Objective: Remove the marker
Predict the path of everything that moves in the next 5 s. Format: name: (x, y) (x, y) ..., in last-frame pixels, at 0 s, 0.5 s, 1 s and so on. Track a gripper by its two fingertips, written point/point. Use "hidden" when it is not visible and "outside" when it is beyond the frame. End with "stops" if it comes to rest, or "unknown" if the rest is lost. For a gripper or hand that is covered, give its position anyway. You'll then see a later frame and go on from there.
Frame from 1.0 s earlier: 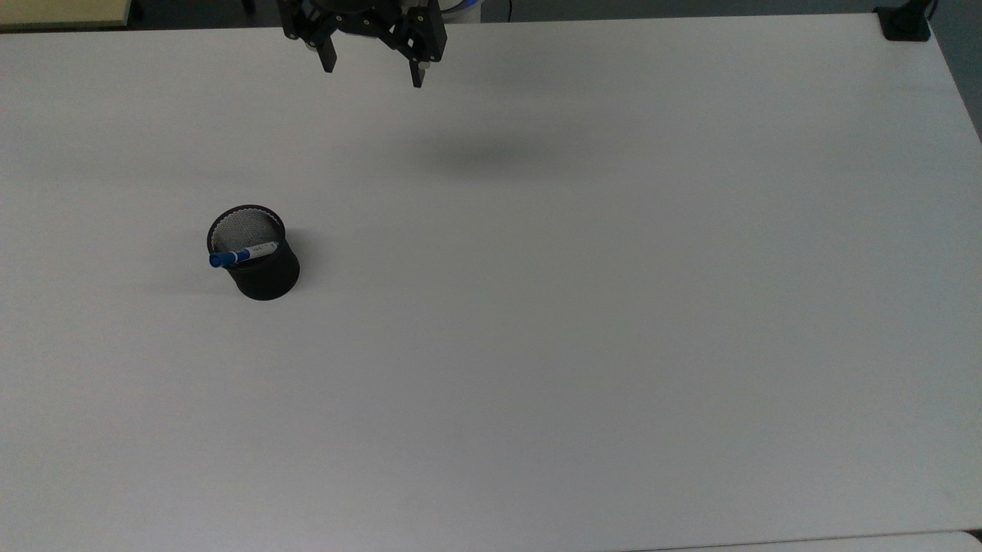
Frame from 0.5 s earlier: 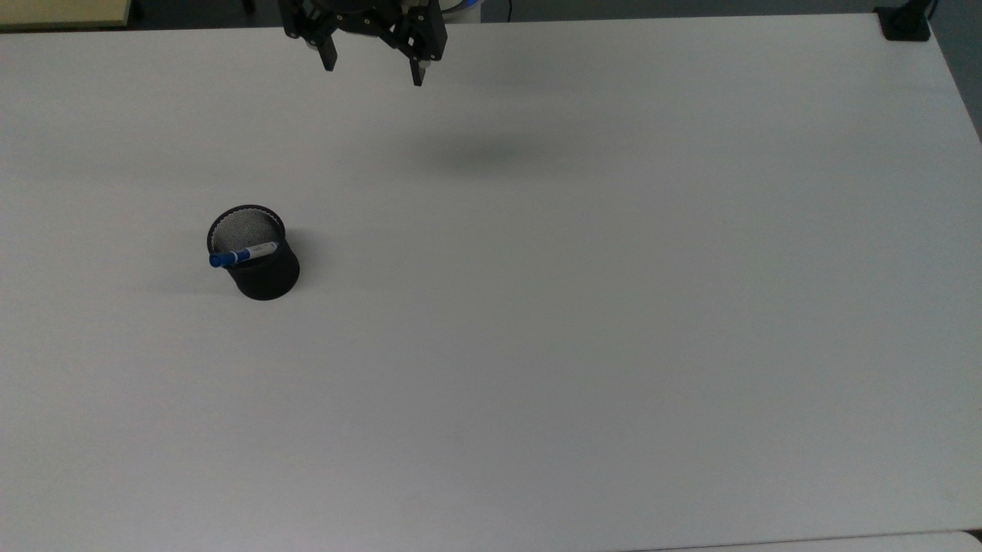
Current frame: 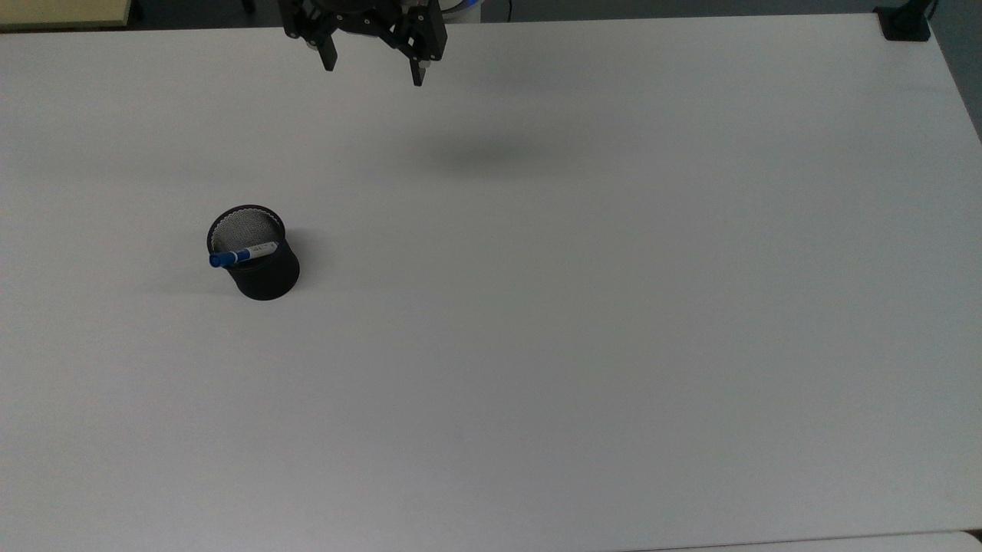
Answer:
blue and white marker: (244, 255) (244, 255) (244, 255) (244, 255) (244, 255) (244, 255) (243, 253) (233, 250) (191, 209) (288, 143) hidden
gripper: (335, 65)/(415, 79) (325, 67)/(406, 79) (208, 123)/(288, 134) (170, 198)/(243, 213) (178, 246)/(239, 260) (192, 254)/(235, 264) (205, 259)/(226, 264) (206, 260)/(220, 263) (160, 214)/(176, 218) (250, 148)/(266, 150) (398, 159)/(411, 160)

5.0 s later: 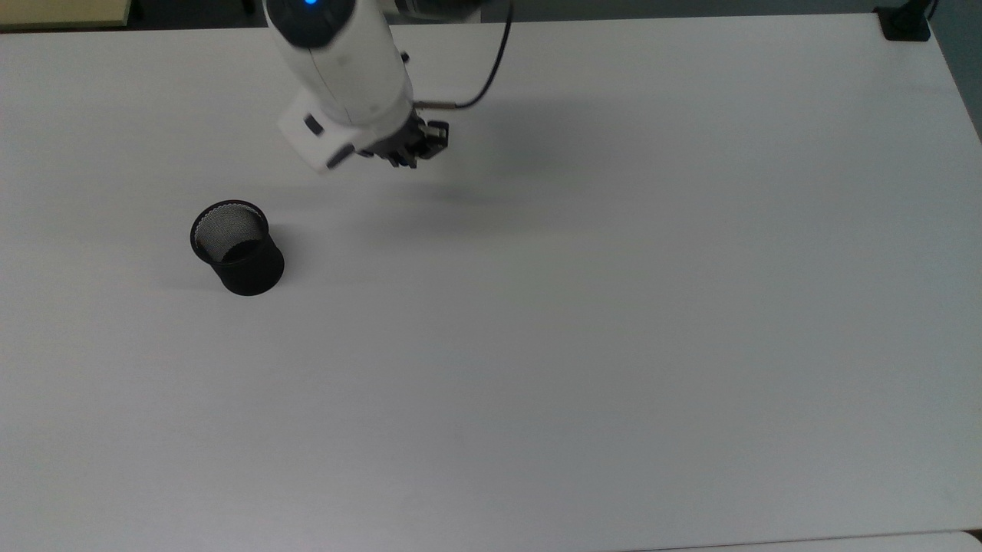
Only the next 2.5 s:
gripper: (399, 162)/(413, 162) (415, 189)/(427, 190) (412, 194)/(436, 195) (391, 184)/(452, 189) (367, 116)/(444, 124) (342, 86)/(422, 99)

